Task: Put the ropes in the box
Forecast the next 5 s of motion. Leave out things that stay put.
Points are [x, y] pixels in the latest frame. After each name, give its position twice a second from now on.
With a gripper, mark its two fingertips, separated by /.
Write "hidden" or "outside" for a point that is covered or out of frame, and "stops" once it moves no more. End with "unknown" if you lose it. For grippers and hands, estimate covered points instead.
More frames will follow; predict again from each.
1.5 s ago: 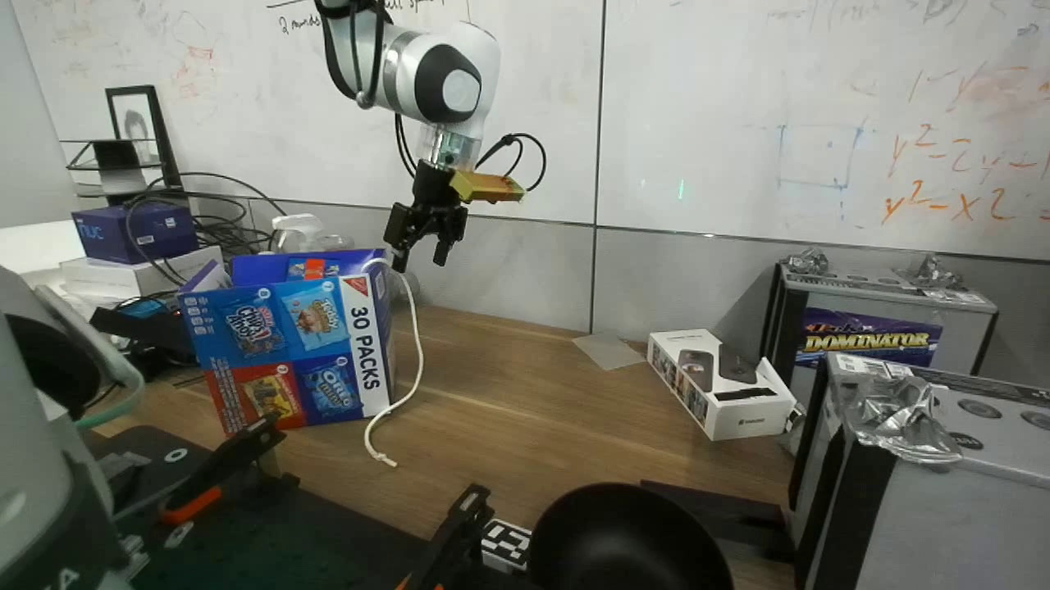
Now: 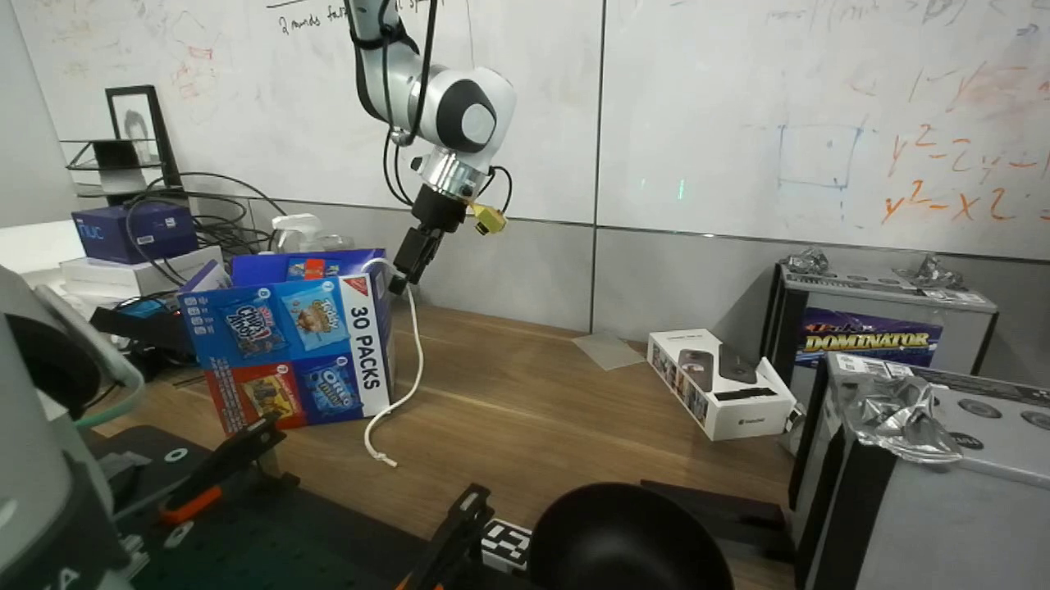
white rope: [404, 347] [404, 347] [404, 347] [403, 347] [394, 336] [368, 290] [332, 234] [298, 189] [283, 171] [274, 166] [267, 163]
gripper: [412, 283]/[398, 292] [408, 280]/[395, 290] [403, 280]/[392, 288] [395, 289]/[390, 292] [381, 274]/[379, 274] [354, 220]/[352, 220] [301, 146]/[298, 145] [254, 61]/[248, 60] [237, 23]/[229, 22] [232, 13]/[225, 12] outside

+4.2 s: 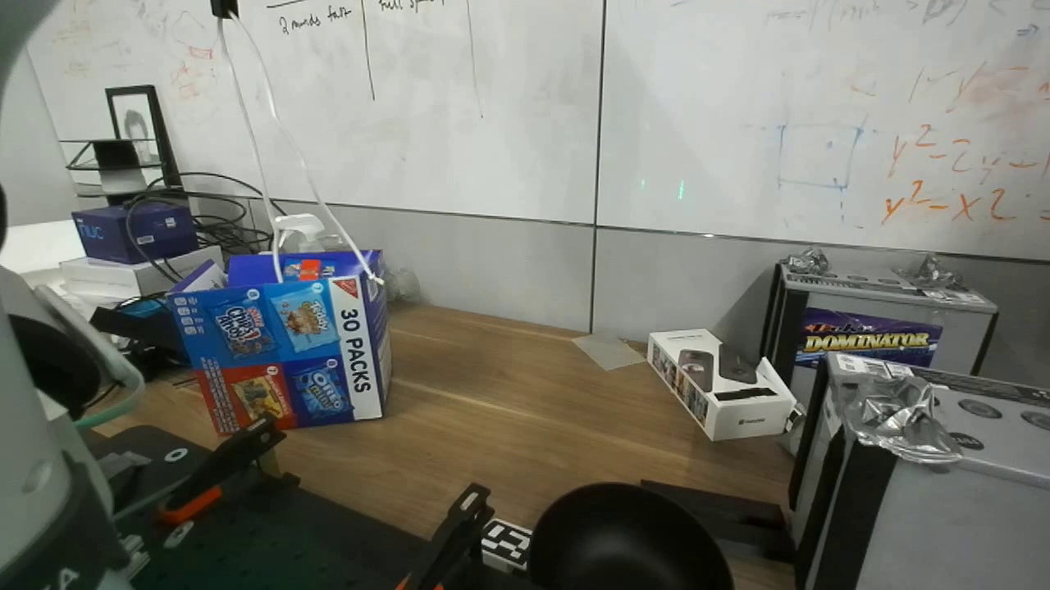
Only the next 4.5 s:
gripper: [235, 20]/[228, 20] [230, 6]/[222, 5] outside [235, 5]/[228, 5] [243, 14]/[227, 14] [283, 11]/[225, 11] outside outside outside outside

